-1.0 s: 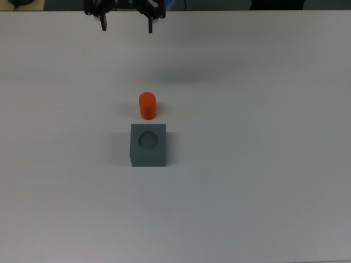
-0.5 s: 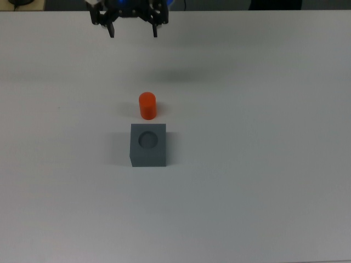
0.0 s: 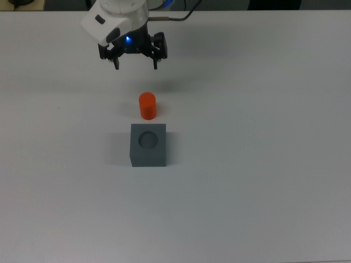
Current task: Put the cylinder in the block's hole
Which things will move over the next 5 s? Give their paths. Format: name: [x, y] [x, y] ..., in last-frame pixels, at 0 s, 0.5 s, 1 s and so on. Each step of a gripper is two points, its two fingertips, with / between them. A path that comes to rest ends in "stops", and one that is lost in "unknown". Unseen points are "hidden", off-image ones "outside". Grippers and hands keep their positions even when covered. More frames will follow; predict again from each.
orange cylinder: [148, 106] [148, 106] [148, 106] [150, 103] [144, 94] [141, 100] [146, 124] [147, 130] [147, 131] stops
gripper: [122, 66]/[156, 66] [127, 88]/[161, 87] [139, 102]/[171, 100] [146, 104]/[163, 103] [136, 88]/[155, 88] [130, 94]/[151, 94] [138, 124]/[158, 124] [139, 127]/[159, 128] [139, 128]/[159, 128] [135, 127]/[164, 128] [126, 104]/[164, 106]

